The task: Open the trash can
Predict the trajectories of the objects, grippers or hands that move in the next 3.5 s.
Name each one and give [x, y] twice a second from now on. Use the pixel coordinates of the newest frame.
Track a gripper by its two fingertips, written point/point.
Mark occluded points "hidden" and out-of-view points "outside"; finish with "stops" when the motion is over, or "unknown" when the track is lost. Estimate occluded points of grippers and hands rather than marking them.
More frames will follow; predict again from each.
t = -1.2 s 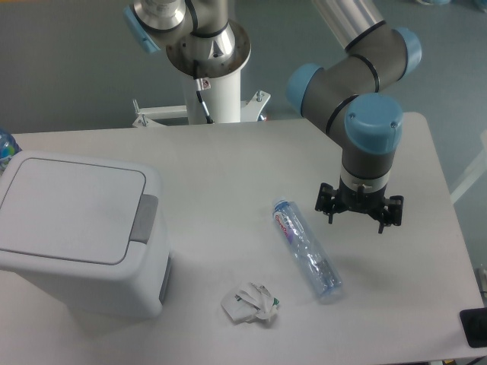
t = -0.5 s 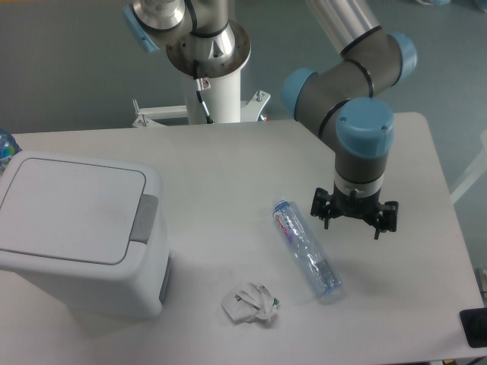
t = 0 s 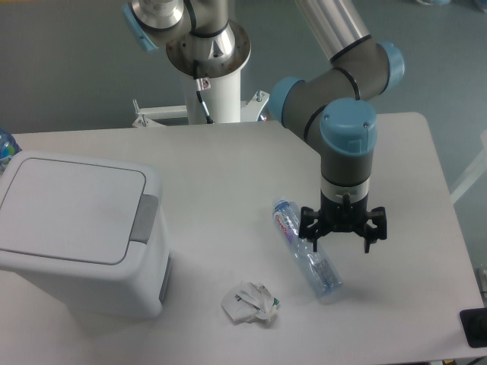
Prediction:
gripper: [368, 246]/[321, 247] [349, 262]/[299, 266] [301, 263]/[244, 263] [221, 234]/[162, 228] [211, 235]/[155, 230] [211, 235]/[155, 230] [212, 234]/[155, 229] [306, 241]/[253, 244]

